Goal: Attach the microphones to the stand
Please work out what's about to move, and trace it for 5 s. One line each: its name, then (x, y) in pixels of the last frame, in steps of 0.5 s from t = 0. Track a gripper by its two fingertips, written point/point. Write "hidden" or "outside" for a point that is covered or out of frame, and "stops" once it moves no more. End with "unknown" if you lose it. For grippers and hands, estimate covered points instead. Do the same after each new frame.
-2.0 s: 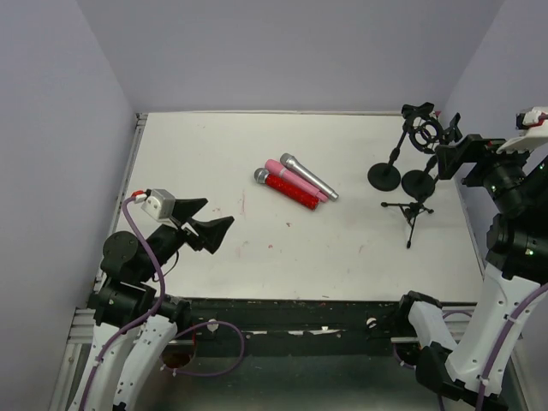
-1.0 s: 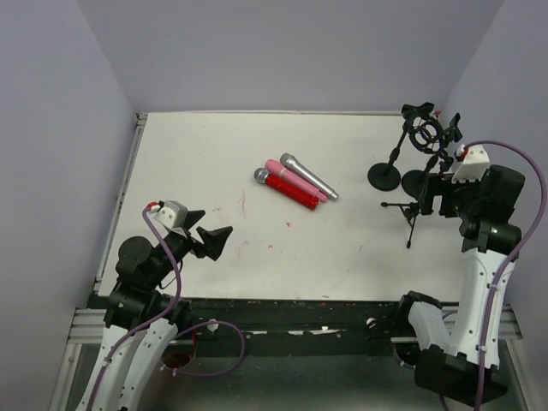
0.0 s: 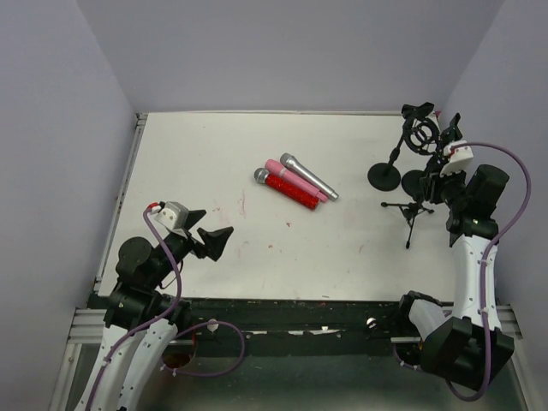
black tripod microphone stand with ring mount: (420, 181) (411, 188) (355, 183) (271, 194) (223, 176) (215, 181) stops
robot's left gripper: (207, 211)/(232, 227) (208, 211)/(234, 227) (211, 208)/(236, 226) (207, 210)/(233, 229) (195, 213)/(223, 230) (193, 214)/(222, 231) (193, 215)/(222, 231) (196, 216)/(224, 233) (206, 213)/(232, 230) stops
robot's right gripper: (421, 179)/(431, 177) (410, 180)/(414, 178) (351, 174)/(352, 171) (266, 183)/(265, 180) (215, 166)/(215, 164) (206, 173)/(206, 169) (215, 187)/(212, 171) (240, 183)/(241, 163) (289, 180)/(305, 165) (299, 185)/(312, 174) (295, 191)/(305, 180)

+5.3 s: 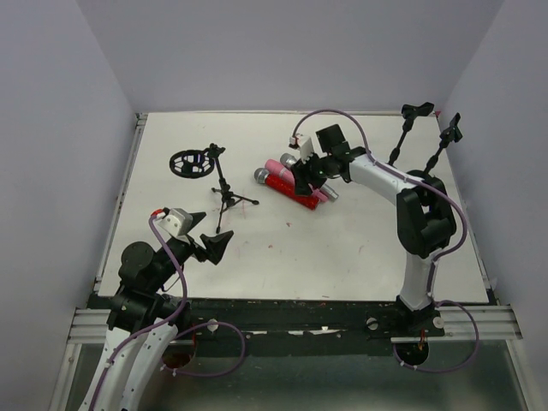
red glitter microphone: (286, 188) (285, 189) (283, 191) (280, 195) (283, 183) (286, 170) (290, 156) (285, 160) (278, 164) (223, 139) (193, 112)
robot's left gripper: (207, 213)/(232, 231) (207, 213)/(232, 231) (207, 213)/(233, 231) (208, 214)/(233, 233) (222, 219)/(240, 244) (249, 177)/(261, 193) (270, 145)/(290, 146) (281, 137)/(294, 137) (283, 140)/(293, 141) (212, 114)/(229, 121) (183, 87)/(203, 92)
robot's right gripper: (294, 194)/(304, 183) (291, 201)/(300, 190) (287, 208)/(297, 196) (288, 207)/(291, 202) (283, 188)/(289, 182) (295, 170)/(297, 163) (299, 182)/(298, 175) (299, 185)/(297, 178) (301, 189)/(296, 176) (299, 194)/(297, 174) (298, 194)/(296, 174)

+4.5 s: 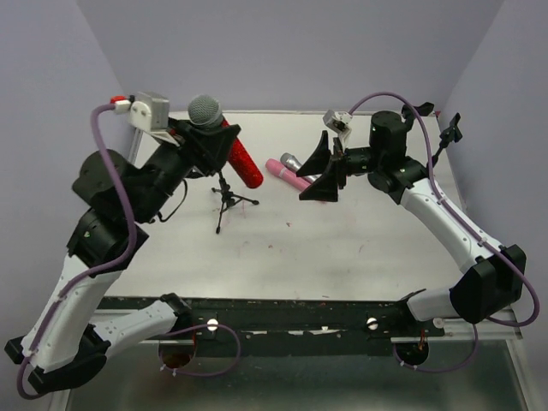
black tripod microphone stand with ring mount: (218, 182) (218, 182) (218, 182) (218, 182) (218, 182) (218, 184) (218, 185) (202, 211) (195, 256) (191, 275) (186, 277)
red glitter microphone: (225, 141) (193, 111) (191, 115) (194, 118) (193, 118) (195, 116) (195, 115) (200, 149) (208, 148) (204, 163) (159, 197)
robot's left gripper: (222, 118)/(238, 125) (180, 87)/(201, 93) (183, 90)/(202, 95) (187, 97)/(206, 103) (185, 96)/(204, 102) (192, 92)/(210, 97) (191, 94)/(209, 98) (202, 128)/(218, 132) (207, 126)/(222, 130) (215, 134)/(230, 139) (155, 172)/(172, 174)
robot's right gripper: (299, 195)/(296, 174) (298, 194)/(296, 174) (297, 194)/(296, 175) (297, 194)/(296, 175) (297, 194)/(296, 175) (297, 194)/(296, 175) (297, 194)/(296, 175) (297, 194)/(296, 175) (297, 197)/(295, 176) (282, 250)/(272, 222) (242, 274)/(222, 247)

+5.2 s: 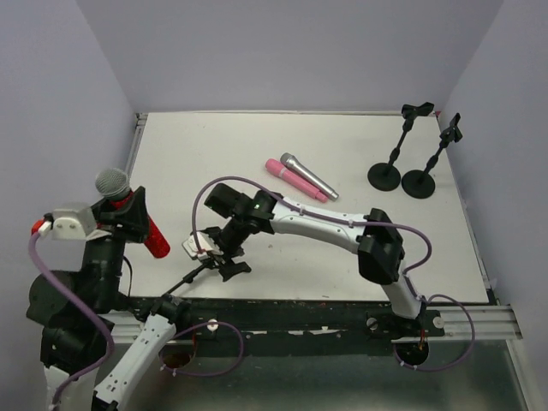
black tripod microphone stand with ring mount: (184, 278) (182, 279) (183, 277) (189, 269) (199, 282) (204, 287) (204, 287) (202, 285) (201, 279) (203, 272) (209, 264)
red glitter microphone: (132, 212) (90, 239) (92, 248) (106, 245) (138, 227) (146, 229) (134, 249) (131, 256) stops
robot's left gripper: (122, 186)/(141, 186) (70, 218)/(91, 216) (75, 225)/(96, 223) (87, 222)/(107, 224) (134, 193)/(150, 197) (142, 200)/(158, 206) (125, 226)/(142, 234) (127, 229)/(144, 237) (128, 230)/(144, 238) stops
robot's right gripper: (223, 280)/(205, 255) (204, 285)/(193, 262) (197, 274)/(194, 267) (219, 253)/(217, 249) (251, 194)/(251, 194) (217, 248)/(211, 232) (198, 290)/(197, 272) (198, 298)/(198, 293) (178, 293)/(178, 293) (186, 281)/(186, 280) (197, 273)/(197, 273)

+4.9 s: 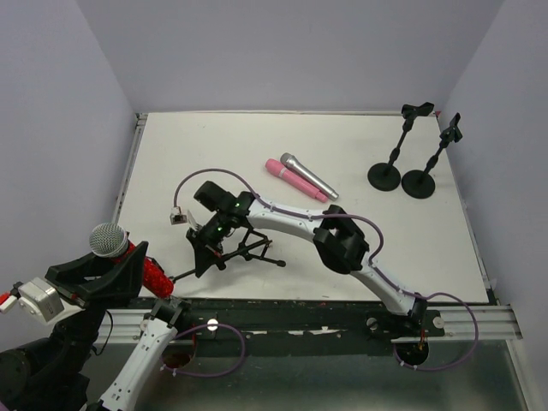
black tripod microphone stand with ring mount: (211, 263) (201, 269) (207, 269) (195, 275) (202, 257) (223, 231) (260, 229) (286, 229) (298, 229) (301, 229) (296, 221)
red glitter microphone: (130, 260) (136, 259) (161, 224) (158, 228) (150, 243) (143, 256) (163, 250) (181, 242) (184, 236) (180, 234) (173, 234)
robot's left gripper: (128, 233)/(145, 242) (134, 230)/(150, 239) (160, 192)/(176, 197) (161, 194)/(175, 199) (143, 220)/(157, 227) (144, 223)/(158, 229) (170, 213)/(183, 218) (184, 215)/(198, 219) (185, 210)/(200, 216) (180, 208)/(195, 214) (175, 210)/(190, 215)
robot's right gripper: (197, 273)/(197, 272) (185, 277)/(185, 276) (195, 276)/(195, 276) (182, 288)/(182, 288) (186, 265)/(186, 265) (206, 237)/(206, 237) (244, 216)/(244, 216) (271, 234)/(271, 234) (287, 238)/(288, 230) (274, 235)/(276, 223) (272, 228)/(273, 227)

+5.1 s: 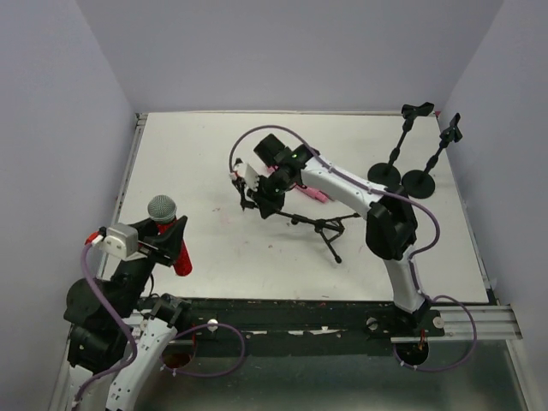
black tripod microphone stand with ring mount: (295, 218) (248, 177) (244, 184) (249, 196) (260, 201) (271, 202) (277, 207) (282, 208) (286, 209) stops
red glitter microphone: (171, 235) (164, 233) (170, 226) (180, 219) (199, 210) (200, 211) (200, 207) (203, 198) (205, 188) (203, 184) (197, 187)
robot's left gripper: (170, 209)/(185, 215) (158, 208)/(173, 214) (172, 193)/(186, 199) (175, 191)/(189, 197) (199, 181)/(213, 186) (200, 184)/(213, 189) (201, 179)/(214, 185) (205, 173)/(218, 181) (214, 151)/(226, 161) (210, 154)/(223, 165) (202, 156)/(216, 167)
robot's right gripper: (263, 215)/(263, 213) (223, 174)/(223, 172) (226, 195)/(225, 194) (231, 203)/(230, 202) (246, 207)/(245, 205) (262, 209)/(259, 206) (273, 221)/(268, 216) (287, 225)/(276, 214) (300, 212)/(291, 203) (305, 150)/(297, 151) (303, 112)/(294, 111)

